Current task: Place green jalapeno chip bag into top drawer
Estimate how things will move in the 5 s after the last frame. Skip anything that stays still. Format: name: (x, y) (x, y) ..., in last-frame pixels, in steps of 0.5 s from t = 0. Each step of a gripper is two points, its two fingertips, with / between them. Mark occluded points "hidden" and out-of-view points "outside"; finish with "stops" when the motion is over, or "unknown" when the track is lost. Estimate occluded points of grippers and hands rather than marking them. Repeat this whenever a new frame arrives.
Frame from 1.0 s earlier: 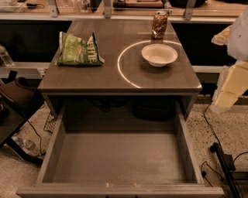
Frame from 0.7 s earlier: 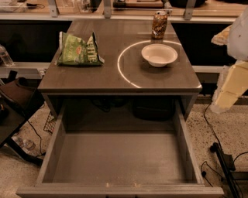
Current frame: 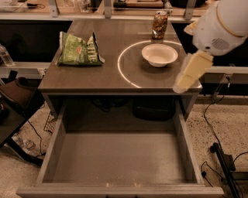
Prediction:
green jalapeno chip bag: (79, 51) (79, 51) (79, 51) (79, 51) (79, 51) (79, 51) (78, 52) (77, 53) (76, 54) stops
robot gripper with yellow fingers: (178, 90)/(186, 30) (154, 77)/(167, 23) (141, 68)/(156, 20) (134, 64)/(150, 17) (119, 53)/(134, 12) (98, 48)/(111, 13) (87, 50)/(97, 21) (81, 56)/(87, 32) (75, 61)/(77, 44) (75, 60)/(77, 46) (75, 58)/(77, 49)

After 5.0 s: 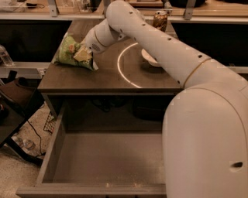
green jalapeno chip bag: (74, 54) (76, 53) (83, 51) (94, 48) (111, 63) (128, 84) (136, 101) (141, 115) (139, 125) (139, 125) (144, 135)
robot gripper with yellow fingers: (75, 58)/(77, 49) (77, 57)/(78, 48) (84, 55)/(85, 46) (93, 54)/(95, 43) (110, 69)/(115, 56) (128, 90)/(134, 75) (137, 105)/(143, 91) (142, 119)/(148, 104) (140, 129)/(145, 114) (139, 129)/(145, 114) (140, 133)/(143, 112)

